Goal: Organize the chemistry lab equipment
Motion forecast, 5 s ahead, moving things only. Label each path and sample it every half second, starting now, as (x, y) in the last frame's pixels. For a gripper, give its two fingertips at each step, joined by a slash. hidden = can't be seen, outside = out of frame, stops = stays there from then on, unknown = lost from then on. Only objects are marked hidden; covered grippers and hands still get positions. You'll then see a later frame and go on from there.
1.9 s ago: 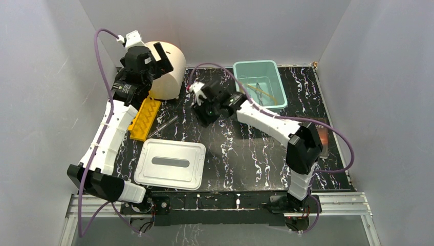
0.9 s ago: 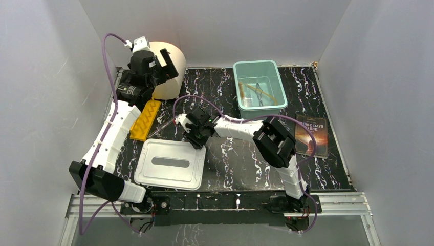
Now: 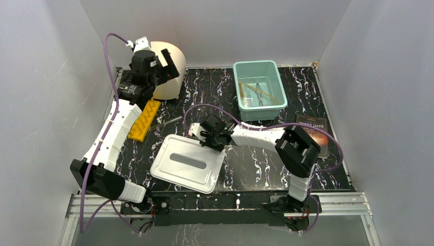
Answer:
white plastic lid: (188, 162) (198, 151) (203, 148) (203, 146) (203, 145) (202, 138) (200, 136) (201, 108) (209, 87) (214, 76) (220, 74)
robot's left gripper: (154, 75)/(175, 67) (162, 95)/(181, 86) (165, 138)/(182, 126) (170, 148)/(187, 136) (177, 145)/(189, 134) (185, 129)/(188, 126) (187, 122)/(189, 121) (192, 90)/(194, 89) (201, 61)/(202, 59) (202, 57)/(203, 55) (203, 66)/(205, 60)
robot's right gripper: (215, 148)/(216, 146) (227, 144)/(228, 142) (233, 147)/(234, 145) (230, 149)/(232, 148) (229, 150)/(230, 149) (225, 149)/(228, 148) (218, 135)/(226, 133) (223, 97)/(233, 98) (230, 77)/(236, 81) (232, 77)/(234, 80) (240, 74)/(240, 75)

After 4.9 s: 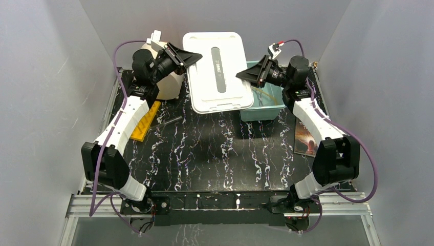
white plastic lid: (218, 72) (226, 81) (240, 86) (256, 85) (265, 81) stops
robot's left gripper: (201, 57)/(202, 55) (204, 76)/(206, 69) (211, 88)/(215, 80) (212, 91)/(218, 83) (219, 92)/(225, 84) (224, 91)/(233, 84) (230, 88)/(239, 81) (230, 90)/(239, 84) (230, 88)/(239, 82) (231, 89)/(239, 83) (236, 90)/(239, 88)
robot's right gripper: (236, 75)/(237, 77) (243, 81)/(243, 83) (258, 83)/(258, 85) (272, 81)/(272, 82) (283, 76)/(283, 77) (282, 79)/(281, 81) (283, 76)/(282, 77) (283, 75)/(283, 79) (283, 76)/(283, 81) (283, 81)/(284, 85) (283, 84)/(284, 87)

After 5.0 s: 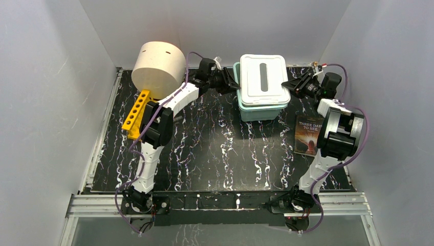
white plastic lid: (264, 80) (258, 85) (255, 85) stops
teal plastic bin: (260, 90) (254, 93) stops
robot's left gripper: (236, 90)/(239, 88) (230, 90)/(233, 88) (219, 87)/(226, 84) (220, 87)/(229, 82) (226, 96)/(236, 90) (225, 98)/(235, 93) (224, 100)/(234, 95) (225, 102)/(236, 96) (226, 100)/(233, 97) (221, 100)/(234, 94) (211, 87)/(226, 84)
robot's right gripper: (283, 84)/(284, 87) (278, 91)/(279, 94) (274, 92)/(275, 94) (272, 89)/(275, 93) (273, 87)/(277, 92) (275, 86)/(280, 92) (276, 86)/(281, 92) (274, 91)/(278, 96) (275, 92)/(277, 95) (274, 91)/(278, 96) (275, 81)/(281, 86)

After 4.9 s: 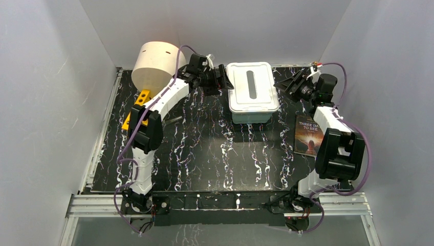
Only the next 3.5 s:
robot's left gripper: (220, 93)/(233, 88) (187, 88)/(205, 86) (173, 122)/(186, 123) (168, 118)/(181, 121) (168, 113)/(181, 117) (169, 117)/(182, 121) (169, 120)/(180, 123) (171, 123)/(179, 124)
robot's right gripper: (275, 84)/(281, 90) (252, 85)/(260, 87) (228, 90)/(236, 91) (216, 96)/(225, 96) stops

